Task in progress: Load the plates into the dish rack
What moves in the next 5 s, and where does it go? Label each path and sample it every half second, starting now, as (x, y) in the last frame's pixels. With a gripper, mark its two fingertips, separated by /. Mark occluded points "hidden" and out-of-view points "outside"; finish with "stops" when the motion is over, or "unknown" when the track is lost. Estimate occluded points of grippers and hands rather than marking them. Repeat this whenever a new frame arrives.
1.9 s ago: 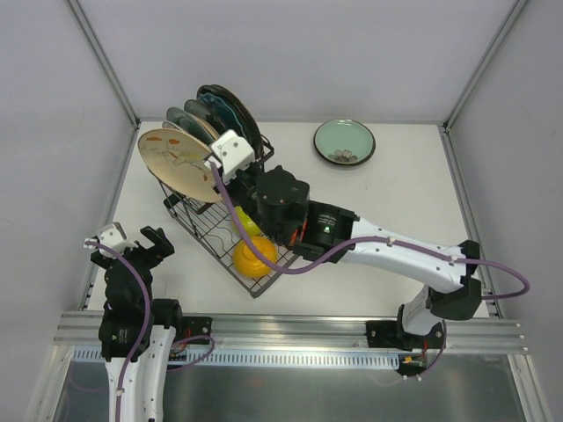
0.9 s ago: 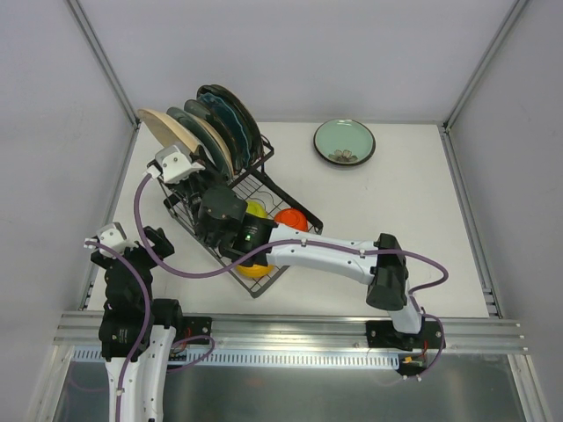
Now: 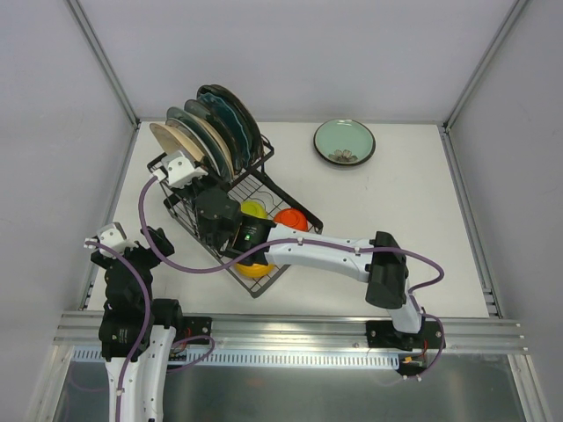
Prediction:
robot's right gripper: (203, 157)/(204, 157) (201, 159)/(202, 159) (204, 154)/(204, 154) (201, 160)/(202, 160) (197, 162)/(205, 158) (194, 160)/(212, 152) (211, 165)/(253, 148) (308, 156)/(347, 155) (378, 161)/(403, 179) (368, 163)/(382, 185) (359, 151)/(367, 168)

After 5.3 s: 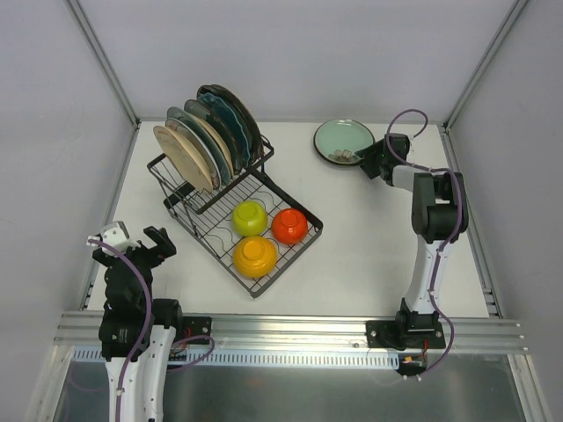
light green flower plate: (344, 142) (346, 143) (349, 172) (350, 199) (351, 210) (352, 212) (352, 213) (353, 213) (361, 215) (373, 218) (374, 222)
dark blue plate: (344, 143) (345, 145) (348, 174) (349, 202) (350, 212) stops
robot's right gripper: (357, 153)/(362, 165) (359, 161)/(359, 164) (363, 190)/(365, 193) (366, 220)/(367, 223) (365, 230)/(371, 239) (378, 228)/(390, 240) (380, 219)/(391, 228) (381, 223)/(385, 225) (392, 222)/(394, 224) (405, 225)/(406, 226) (403, 234)/(404, 235)

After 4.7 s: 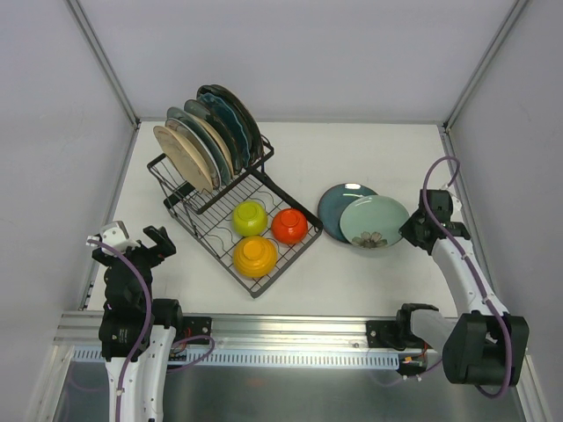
light green flower plate: (375, 222) (373, 222) (363, 217) (358, 215) stops
robot's left gripper: (129, 241)/(162, 227) (129, 241)/(162, 227) (129, 241)/(162, 227) (129, 241)/(162, 227) (130, 230)/(169, 228) (171, 218)/(204, 242) (212, 183)/(232, 204) (314, 196)/(335, 224) (340, 215)/(356, 243) (344, 224)/(360, 252) (348, 230)/(364, 258)
robot's right gripper: (405, 233)/(405, 234) (402, 234)/(404, 235) (396, 229)/(406, 239) (385, 221)/(397, 232) (383, 219)/(396, 231) (385, 215)/(399, 227) (385, 214)/(400, 227) (385, 213)/(400, 225) (379, 219)/(393, 229) (380, 223)/(386, 227) (388, 225)/(390, 226)

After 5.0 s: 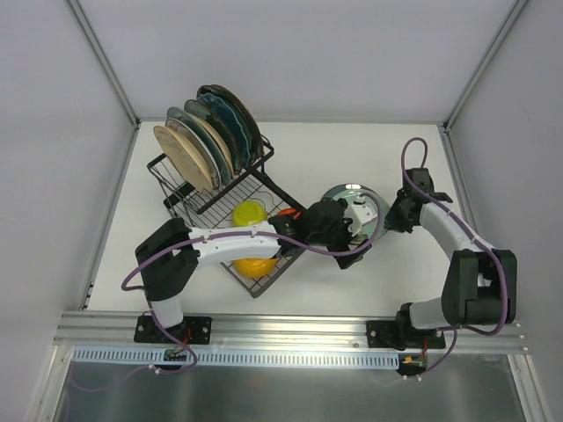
light green flower plate: (357, 215) (360, 217) (361, 219) (360, 221) (360, 222) (360, 220) (366, 220) (373, 215) (375, 214) (373, 213) (368, 211)
robot's left gripper: (348, 230)/(363, 258) (351, 236)/(363, 267) (354, 224)/(365, 252) (361, 237)/(363, 243) (362, 239)/(363, 241) (363, 237)/(364, 241) (362, 227)/(372, 255) (353, 224)/(370, 255) (336, 220)/(360, 245) (327, 215)/(354, 237) (314, 206)/(345, 225)
robot's right gripper: (388, 226)/(389, 227) (389, 224)/(390, 225) (389, 225)/(389, 226) (386, 227)/(387, 227) (371, 230)/(383, 239) (371, 227)/(374, 231) (375, 227)/(378, 230) (382, 223)/(386, 226) (384, 220)/(388, 223) (385, 216)/(388, 219) (388, 209)/(391, 210)

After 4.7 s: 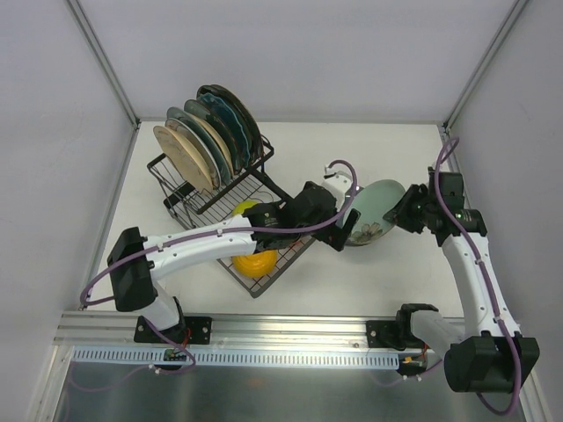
light green flower plate: (373, 212) (365, 210) (356, 209) (346, 213) (316, 207) (261, 196) (201, 181) (165, 159) (168, 153) (173, 154) (174, 155)
robot's left gripper: (322, 214)/(350, 234) (298, 197)/(330, 216) (209, 166)/(248, 173) (139, 128)/(183, 124) (96, 154)/(135, 137) (88, 205)/(127, 184) (89, 243)/(126, 219) (94, 250)/(131, 227) (103, 253)/(137, 230) (114, 252)/(145, 230) (118, 252)/(149, 231)
robot's right gripper: (386, 216)/(390, 218) (388, 208)/(392, 209) (373, 210)/(377, 210) (361, 216)/(365, 215) (339, 205)/(342, 203) (284, 193)/(288, 189) (219, 187)/(223, 182) (182, 163)/(187, 159) (188, 159)/(193, 155) (193, 164)/(198, 161) (193, 164)/(198, 161)

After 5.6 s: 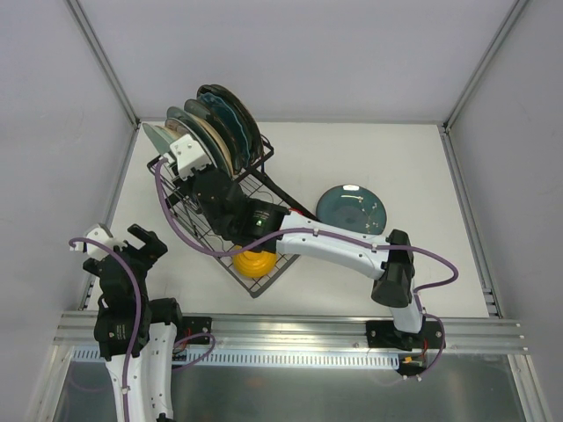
light green flower plate: (173, 154) (170, 157) (171, 159) (172, 160) (175, 161) (173, 161) (165, 163) (154, 169) (159, 166) (165, 164) (169, 165)
robot's right gripper: (190, 163)/(195, 160) (186, 166)/(191, 163) (189, 166)/(194, 163) (192, 167)/(196, 164) (197, 167)/(201, 164) (194, 165)/(198, 161) (182, 171)/(186, 167) (173, 175)/(177, 171) (175, 170)/(179, 167) (184, 168)/(188, 165) (188, 172)/(192, 169)

